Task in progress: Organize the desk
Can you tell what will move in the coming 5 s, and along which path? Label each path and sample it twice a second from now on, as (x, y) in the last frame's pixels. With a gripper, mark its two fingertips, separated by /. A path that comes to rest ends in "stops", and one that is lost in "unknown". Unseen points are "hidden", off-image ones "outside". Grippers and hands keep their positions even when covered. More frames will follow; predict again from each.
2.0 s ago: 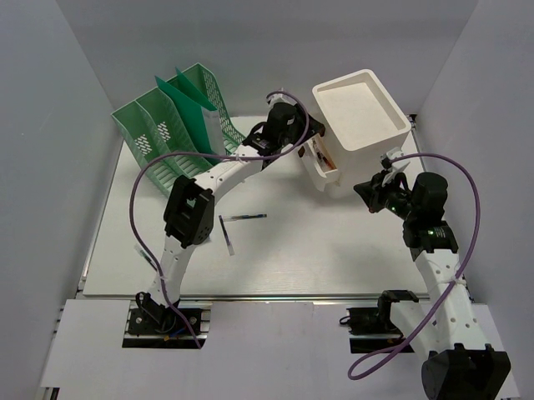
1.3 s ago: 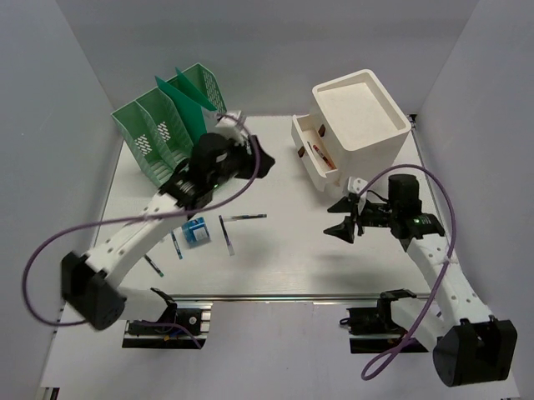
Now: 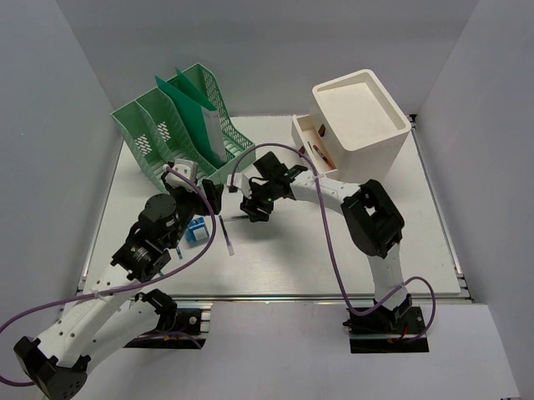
dark blue pen: (244, 217) (256, 200) (269, 183) (281, 166) (307, 149) hidden (314, 150) stops
purple pen: (226, 235) (226, 235) (226, 235) (226, 235) (226, 235) (226, 235) (226, 235) (226, 235) (226, 235) (231, 234) (261, 192)
robot's left gripper: (198, 179)/(222, 184) (197, 178)/(221, 183) (198, 180)/(221, 185) (211, 186)/(229, 189) (222, 195)/(239, 197) (223, 210)/(242, 207) (223, 220)/(239, 216) (219, 225)/(232, 221) (217, 230)/(228, 227) (227, 225)/(228, 224) (259, 190)/(261, 190)
robot's right gripper: (251, 221)/(253, 207) (252, 220)/(253, 212) (260, 217)/(260, 216) (283, 172)/(283, 172) (320, 153)/(320, 153) (321, 158)/(324, 156) (314, 154)/(314, 154) (316, 198)/(316, 198) (322, 192)/(322, 192) (328, 189)/(328, 189) (340, 181)/(340, 181)

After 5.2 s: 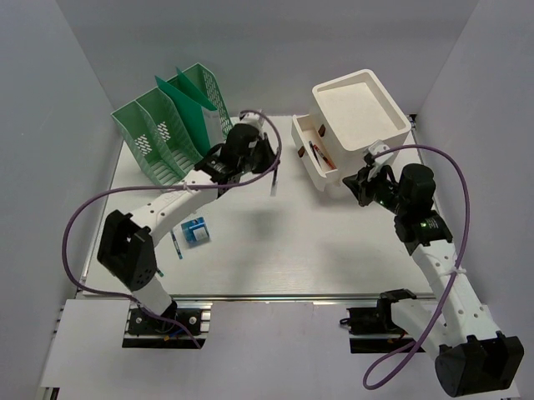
purple pen: (275, 171) (310, 149) (318, 145) (320, 153) stops
light blue pen: (174, 240) hidden hidden hidden (174, 240) (174, 240) (174, 240) (174, 240) (173, 240) (177, 231) (201, 194)
robot's left gripper: (277, 161)/(278, 161) (310, 141)/(311, 140) (316, 135)/(317, 134) (312, 133)/(319, 128) (269, 145)/(272, 144) (179, 212)/(201, 204) (162, 233)/(177, 223) (167, 241)/(177, 234) (168, 243)/(176, 238) (168, 239)/(169, 238) (188, 190)/(189, 189)
robot's right gripper: (344, 179)/(344, 179) (347, 178)/(347, 178) (348, 178)/(348, 178) (346, 180)/(346, 180) (332, 201)/(337, 192) (327, 207)/(331, 199) (327, 207)/(331, 199) (327, 207)/(332, 199) (327, 206)/(332, 199) (327, 206)/(332, 199) (330, 202)/(330, 202)

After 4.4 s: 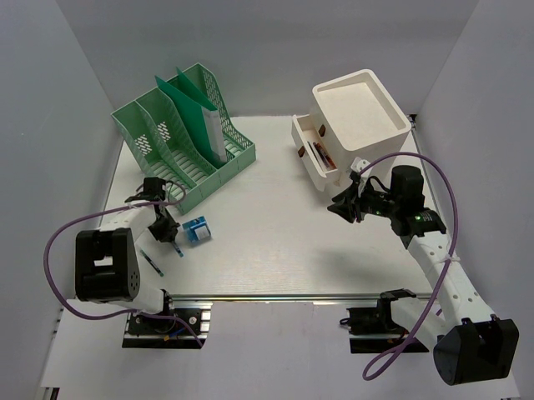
light blue pen: (172, 239) (196, 202) (229, 168) (287, 150) (307, 136) (315, 145) (316, 154) hidden hidden (316, 155) hidden
robot's left gripper: (170, 239)/(171, 238) (175, 199)/(176, 198) (234, 168)/(235, 168) (289, 140)/(290, 140) (309, 131)/(310, 131) (312, 136)/(318, 133) (308, 146)/(308, 146) (253, 164)/(272, 171) (231, 155)/(254, 161) stops
robot's right gripper: (327, 206)/(332, 199) (329, 203)/(330, 202) (335, 197)/(335, 197) (343, 190)/(343, 190) (345, 189)/(345, 189) (345, 189)/(345, 189) (340, 194)/(340, 194) (301, 192)/(301, 192) (294, 170)/(294, 170) (308, 164)/(308, 164) (314, 159)/(314, 159)

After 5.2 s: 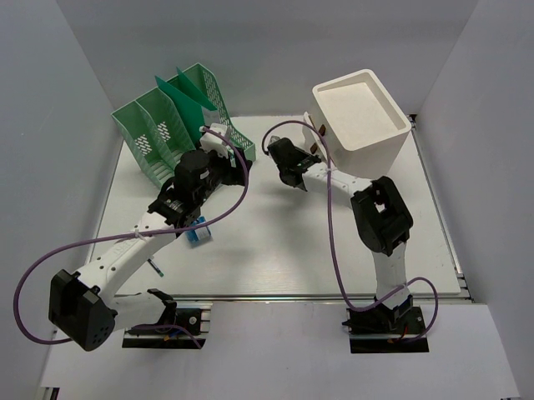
white bottom drawer: hidden (323, 162) (323, 162) (323, 162) (323, 162) (323, 162) (323, 162) (323, 162) (322, 163) (315, 167) (309, 170)
robot's left gripper: (228, 155)/(251, 161) (227, 153)/(250, 159) (241, 159)/(247, 161) (278, 174)/(289, 179) (299, 170)/(311, 175) (310, 155)/(320, 161) (312, 160)/(319, 165) (314, 160)/(319, 163) (318, 162)/(319, 162) (299, 168)/(299, 168) (283, 172)/(294, 179)
robot's right gripper: (319, 159)/(319, 159) (323, 157)/(323, 157) (302, 168)/(310, 158) (327, 172)/(327, 172) (331, 179)/(332, 177) (330, 179)/(331, 177) (331, 179)/(332, 177) (331, 178)/(333, 177) (332, 178)/(333, 176) (333, 178)/(334, 176) (327, 187)/(335, 173)

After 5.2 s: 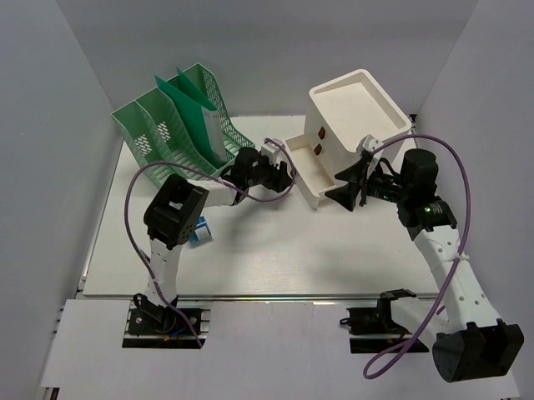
small blue jar: (197, 230) (197, 230) (197, 230) (196, 230) (194, 230) hidden (248, 228) (290, 189) (307, 164) stops
robot's left gripper: (281, 173)/(293, 181) (264, 172)/(264, 172) (194, 220)/(216, 212) (181, 234)/(206, 224) (182, 237)/(205, 226) (189, 239)/(208, 229) (239, 231)/(255, 234) (293, 171)/(305, 186) (301, 158)/(313, 174) (302, 154)/(314, 169) (307, 140)/(321, 157)
robot's right gripper: (325, 192)/(334, 175) (328, 187)/(328, 187) (320, 192)/(325, 184) (321, 192)/(327, 183) (321, 192)/(327, 183) (321, 191)/(327, 183) (326, 186)/(327, 185) (337, 179)/(338, 178) (341, 177)/(344, 175) (337, 181)/(346, 173) (337, 184)/(346, 174)

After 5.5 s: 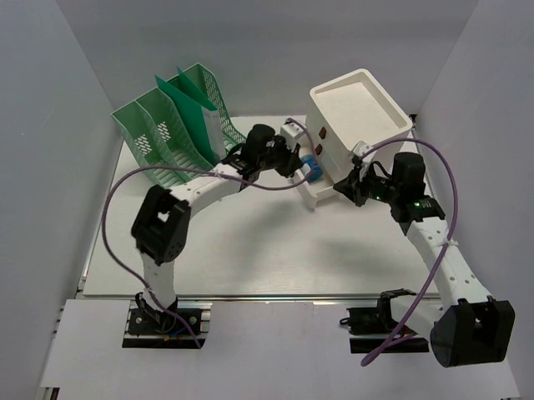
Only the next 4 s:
white bottom drawer: (309, 170) (309, 170) (309, 170) (309, 170) (312, 168) (318, 166) (322, 164) stops
robot's left gripper: (302, 164)/(302, 164) (261, 161)/(262, 161) (235, 153)/(238, 154) (231, 153)/(235, 154) (230, 153)/(234, 154) (230, 154)/(234, 154) (229, 152)/(233, 153) (226, 152)/(235, 153) (224, 154)/(252, 163)
robot's right gripper: (333, 186)/(333, 186) (298, 183)/(298, 183) (287, 177)/(287, 177) (295, 181)/(295, 181) (301, 177)/(301, 177) (310, 172)/(310, 172) (318, 168)/(318, 168) (306, 179)/(307, 178) (296, 182)/(312, 161)

